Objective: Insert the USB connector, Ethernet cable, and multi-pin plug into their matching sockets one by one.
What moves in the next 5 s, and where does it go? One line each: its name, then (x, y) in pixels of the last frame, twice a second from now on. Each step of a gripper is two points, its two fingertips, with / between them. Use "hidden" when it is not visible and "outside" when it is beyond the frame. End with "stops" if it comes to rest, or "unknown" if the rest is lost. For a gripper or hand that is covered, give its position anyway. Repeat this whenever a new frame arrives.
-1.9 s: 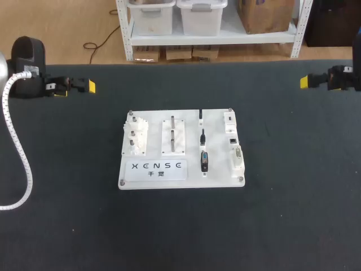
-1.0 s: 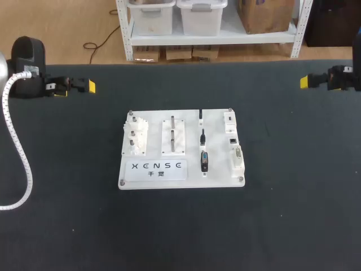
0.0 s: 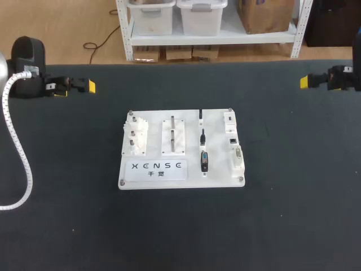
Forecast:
robot's right gripper: (303, 85)/(328, 87) (298, 84)/(323, 84) (238, 76)/(268, 75) (207, 94)/(239, 91) (194, 106)/(226, 102) (191, 114)/(224, 111) (192, 116)/(225, 113) (193, 116)/(225, 113) (191, 116)/(223, 114) (195, 116)/(217, 116) (197, 117)/(210, 117)

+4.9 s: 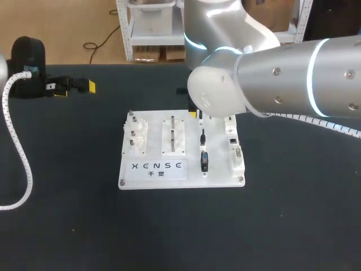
small black USB connector: (200, 114) (200, 114) (203, 114) (215, 113) (227, 111) (230, 113) (231, 114) (231, 115) (231, 116) hidden hidden
robot's right gripper: (198, 117)/(211, 117) (197, 114)/(206, 114) (200, 112)/(203, 112) (212, 104)/(215, 104) (229, 111)/(232, 111) (231, 112)/(234, 113) (231, 114)/(234, 114) (232, 115)/(235, 115) (233, 116)/(236, 117) (204, 106)/(230, 106) (191, 135)/(225, 135)

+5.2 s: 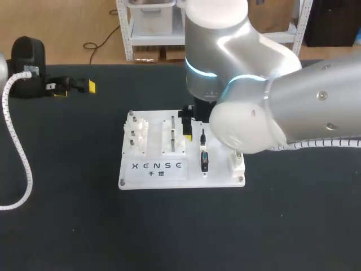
black Ethernet plug: (202, 137) (202, 136) (214, 127) (228, 129) (233, 132) (234, 133) (234, 135) hidden hidden hidden hidden
robot's right gripper: (193, 139)/(224, 140) (200, 140)/(206, 140) (209, 128)/(215, 128) (229, 132)/(235, 132) (232, 135)/(238, 135) (233, 135)/(238, 135) (233, 138)/(238, 138) (232, 137)/(239, 137) (197, 136)/(228, 130) (192, 160)/(228, 155) (199, 161)/(214, 160)

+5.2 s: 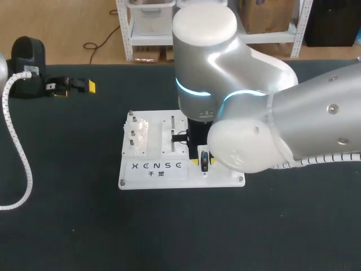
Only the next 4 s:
black and blue multi-pin plug: (204, 161) (208, 152) (215, 147) (225, 147) (236, 147) (239, 147) stops
robot's right gripper: (200, 163)/(212, 162) (203, 156)/(210, 156) (220, 143)/(226, 143) (236, 144)/(243, 144) (236, 148)/(243, 147) (236, 148)/(243, 147) (237, 148)/(244, 147) (237, 150)/(244, 150) (238, 153)/(244, 152)

